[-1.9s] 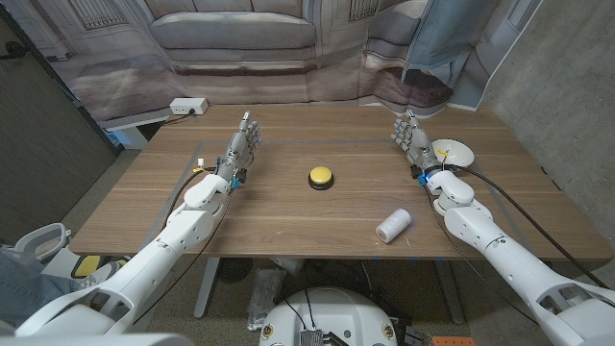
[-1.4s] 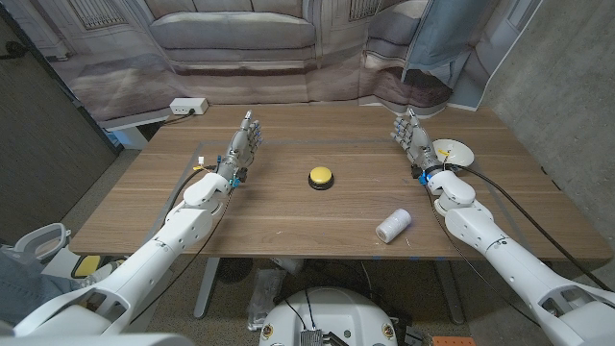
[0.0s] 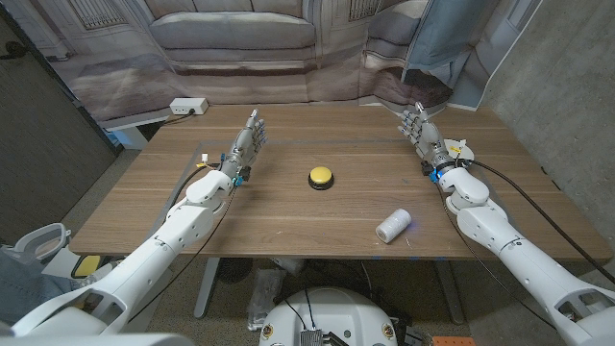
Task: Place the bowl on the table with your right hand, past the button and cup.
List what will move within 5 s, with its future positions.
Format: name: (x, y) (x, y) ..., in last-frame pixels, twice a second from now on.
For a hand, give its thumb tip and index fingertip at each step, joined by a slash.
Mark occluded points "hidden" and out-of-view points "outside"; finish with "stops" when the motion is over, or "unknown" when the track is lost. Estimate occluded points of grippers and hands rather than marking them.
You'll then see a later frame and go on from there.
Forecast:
right robot hand: (418, 104)/(405, 112) (421, 103)/(408, 111) (426, 102)/(411, 111) (430, 102)/(415, 110) (433, 100)/(418, 109) (437, 100)/(423, 109) (444, 100)/(430, 109) (450, 100)/(434, 108) (455, 102)/(440, 110) (462, 105)/(446, 112) (468, 108)/(452, 114)

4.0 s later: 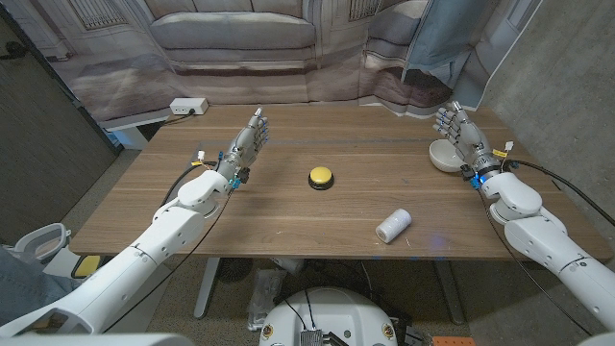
right robot hand: (455, 102)/(440, 110) (462, 105)/(446, 112) (468, 108)/(452, 114) (467, 109)/(454, 114) (464, 110)/(453, 114) (461, 111)/(453, 115) (455, 114)/(452, 117) (449, 116)/(452, 117) (446, 118)/(451, 116) (445, 122)/(451, 117) (443, 126)/(452, 118)

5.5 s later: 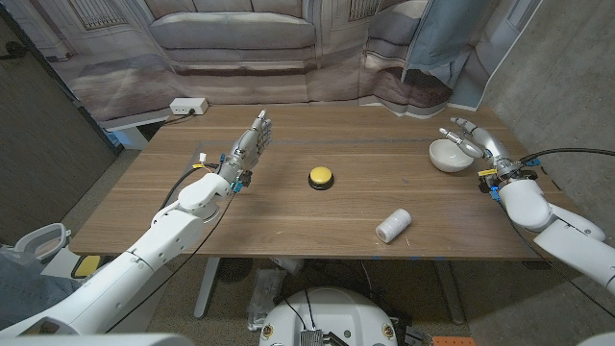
right robot hand: (441, 130)/(453, 119) (435, 139)/(453, 117) (433, 142)/(452, 117) (433, 145)/(451, 120) (433, 149)/(451, 123) (433, 154)/(450, 126) (433, 159)/(449, 129) (434, 162)/(449, 132) (435, 163)/(448, 134) (435, 165)/(448, 136) (436, 167)/(445, 139)

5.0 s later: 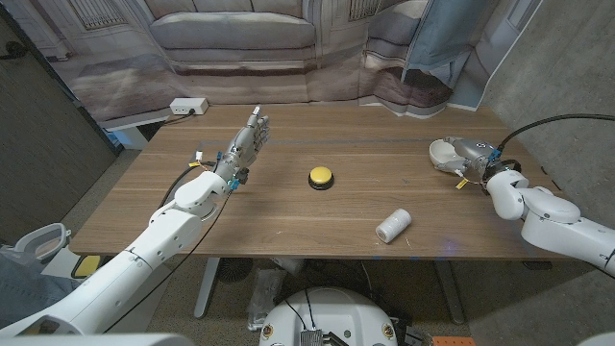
right robot hand: (436, 167)/(445, 139) (437, 169)/(443, 143) (438, 170)/(443, 147) (439, 170)/(443, 150) (440, 170)/(442, 152) (442, 171)/(443, 154) stops

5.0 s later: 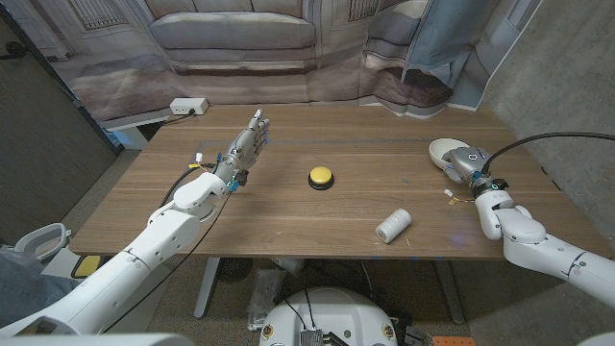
white bowl: (451, 155) (453, 153) (455, 148) (458, 142) (461, 136) (463, 132) (461, 130) (457, 130) (451, 128) (444, 127) (432, 125)
right robot hand: (445, 168)/(443, 158) (446, 165)/(445, 156) (448, 161)/(448, 151) (451, 157)/(451, 145) (454, 150)/(454, 139) (455, 145)/(455, 134) (454, 143)/(454, 133) (450, 143)/(450, 131) (445, 142)/(444, 130) (437, 140)/(436, 129) (427, 140)/(426, 128)

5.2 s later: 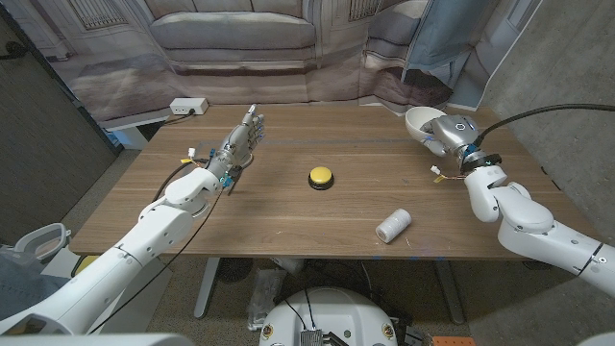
white bowl: (428, 125) (416, 124) (405, 122) (394, 122) (383, 123) (372, 124) (367, 125) (364, 127) (363, 130) stops
right robot hand: (423, 140)/(422, 128) (412, 139)/(411, 127) (402, 139)/(400, 126) (392, 138)/(389, 126) (382, 139)/(380, 127) (373, 141)/(371, 129) (368, 141)/(365, 130) (366, 143)/(362, 131) (365, 145)/(361, 134) (364, 148)/(360, 137) (363, 150)/(359, 139)

